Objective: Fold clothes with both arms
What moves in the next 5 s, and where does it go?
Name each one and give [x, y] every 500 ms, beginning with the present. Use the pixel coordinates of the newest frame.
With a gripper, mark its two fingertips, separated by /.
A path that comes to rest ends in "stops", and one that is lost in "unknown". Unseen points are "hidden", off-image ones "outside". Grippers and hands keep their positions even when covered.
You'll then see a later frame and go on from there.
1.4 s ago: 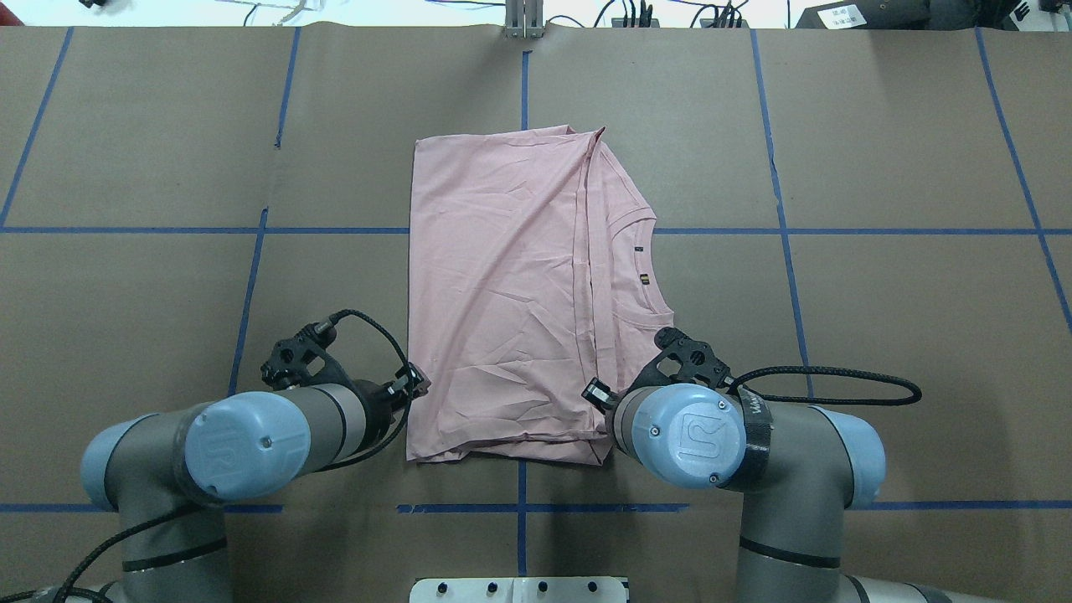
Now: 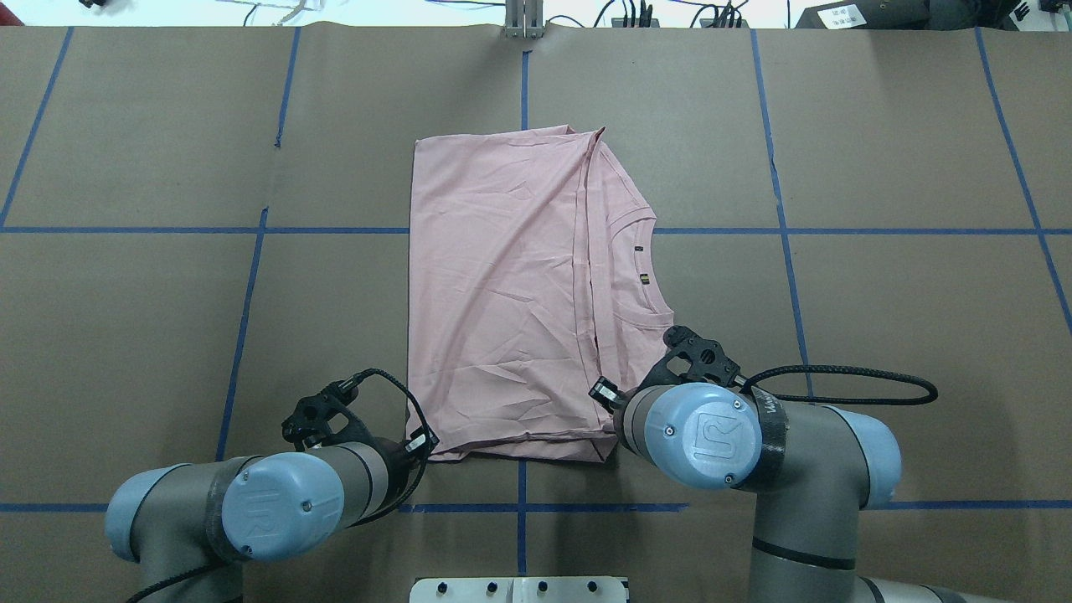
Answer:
pink shirt: [529, 300] [535, 310] [548, 332] [550, 293] [546, 275] [544, 263] [546, 253] stops
robot's left gripper: [421, 457]/[422, 457] [418, 465]/[418, 465] [420, 393]/[421, 393] [413, 260]/[414, 260] [415, 229]/[415, 228] [385, 163]/[393, 159] [357, 156]/[388, 142] [216, 146]/[251, 143] outside outside outside
robot's right gripper: [622, 413]/[622, 413] [644, 418]/[644, 419] [656, 344]/[657, 345] [630, 229]/[631, 230] [620, 206]/[621, 206] [624, 155]/[634, 161] [654, 102]/[699, 124] [816, 73]/[874, 91] [1028, 54]/outside outside outside

